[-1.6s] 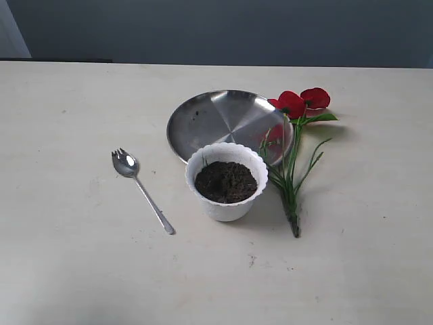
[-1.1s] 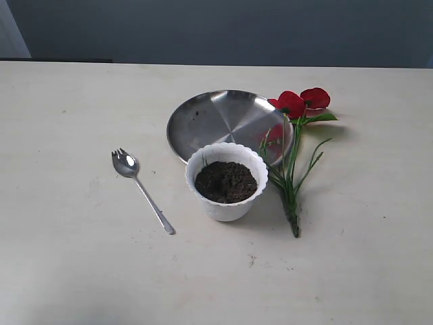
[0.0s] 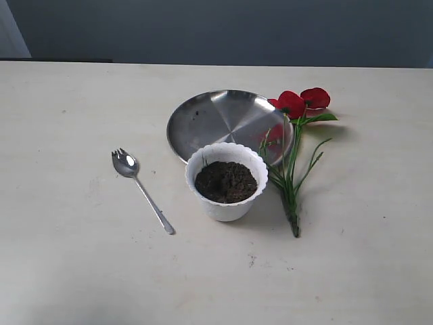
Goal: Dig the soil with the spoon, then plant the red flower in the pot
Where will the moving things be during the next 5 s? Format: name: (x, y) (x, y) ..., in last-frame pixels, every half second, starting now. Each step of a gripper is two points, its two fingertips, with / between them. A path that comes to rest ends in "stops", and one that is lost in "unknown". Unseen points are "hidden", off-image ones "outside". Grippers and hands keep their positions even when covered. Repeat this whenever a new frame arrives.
metal spoon: (140, 187) (140, 187) (140, 187) (140, 187) (140, 187) (140, 187) (118, 186) (91, 186) (115, 90) (296, 118) hidden
robot's right gripper: outside outside outside (119, 88)/(119, 88) (137, 185)/(137, 185) (122, 197)/(140, 181) (140, 206)/(157, 190) (143, 214)/(145, 211) (137, 106)/(140, 103) (308, 124)/(309, 120) (320, 147)/(319, 143)

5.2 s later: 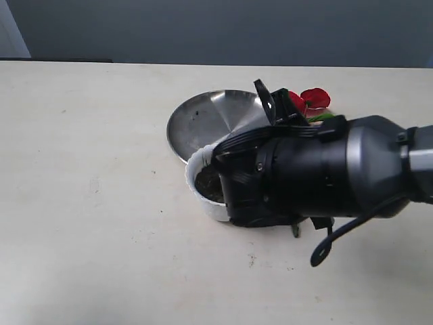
metal spoon: hidden hidden hidden hidden hidden hidden (238, 62) (231, 102) (227, 130) (227, 136) (227, 136)
robot's right gripper: (313, 153)/(312, 149) (298, 150)/(297, 146) (293, 162)/(292, 158) (295, 163)/(294, 160) (293, 172)/(293, 168) (308, 88)/(310, 85) (250, 83)/(252, 81) (240, 129)/(241, 128) (242, 138)/(244, 136) (240, 128)/(254, 117) (298, 124)/(320, 118)

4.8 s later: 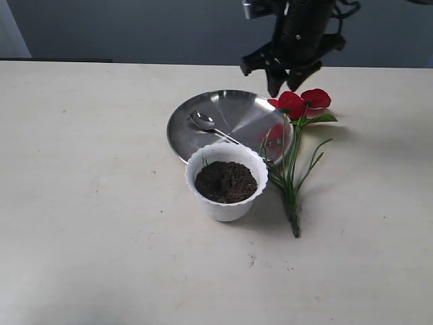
metal spoon: (227, 136) (227, 136) (227, 136) (227, 136) (227, 136) (227, 136) (226, 138) (222, 144) stops
white pot of soil: (226, 181) (226, 181) (226, 181) (226, 181) (226, 181) (226, 181) (226, 184) (228, 194) stops
round steel plate: (230, 131) (230, 131) (230, 131) (230, 131) (230, 131) (230, 131) (229, 132) (225, 138) (222, 137) stops
robot's right gripper: (271, 94)/(291, 88) (286, 152)/(308, 149) (273, 145)/(296, 144) (278, 139)/(311, 137) (276, 153)/(307, 151) (277, 149)/(301, 148) (280, 157)/(295, 157) (284, 154)/(294, 154) (283, 148)/(291, 148) (282, 144)/(289, 144) (282, 148)/(289, 148)

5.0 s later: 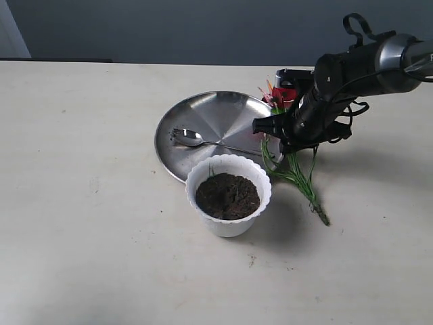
red flower with green stems: (292, 143) (292, 144) (292, 145) (292, 146) (294, 139) (296, 119) (301, 54) (288, 49) (254, 84) (225, 93) (208, 94)
robot's right gripper: (282, 148)/(289, 148) (282, 148)/(289, 148) (281, 148)/(289, 148) (284, 149)/(287, 149) (290, 147)/(293, 146) (289, 121)/(292, 121) (300, 42)/(303, 42) (276, 30)/(278, 30) (232, 99)/(234, 99) (195, 101)/(197, 101) (199, 103)/(201, 103)

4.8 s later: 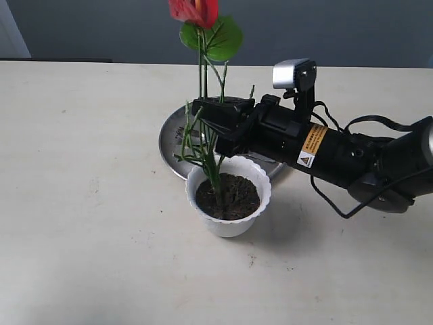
red flower with green stems: (208, 93) (206, 95) (205, 97) (202, 98) (200, 100) (197, 101) (199, 102) (214, 103) (230, 104) (247, 107) (258, 110)
robot's right gripper: (195, 104)/(197, 104) (199, 121)/(201, 120) (203, 130)/(205, 129) (197, 135)/(199, 134) (194, 141)/(195, 140) (198, 139)/(199, 138) (196, 144)/(197, 143) (203, 156)/(204, 155) (217, 161)/(218, 160) (215, 201)/(235, 182) (212, 205)/(234, 183)

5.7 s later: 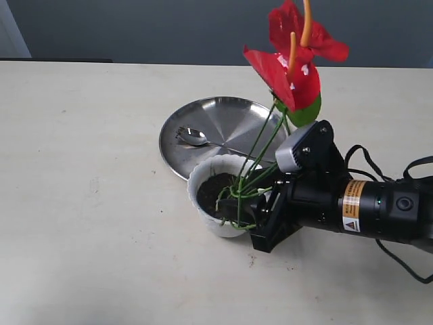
red flower with green stems: (278, 114) (282, 115) (273, 113) (260, 112) (265, 112) (271, 112) (276, 111) (274, 110) stops
robot's right gripper: (224, 208)/(252, 179) (225, 210)/(253, 182) (230, 206)/(252, 187) (232, 207)/(254, 189) (246, 205)/(270, 187) (245, 208)/(274, 186) (243, 210)/(273, 189) (251, 204)/(282, 182) (282, 239)/(283, 238) (296, 227)/(296, 227) (345, 169)/(345, 169)

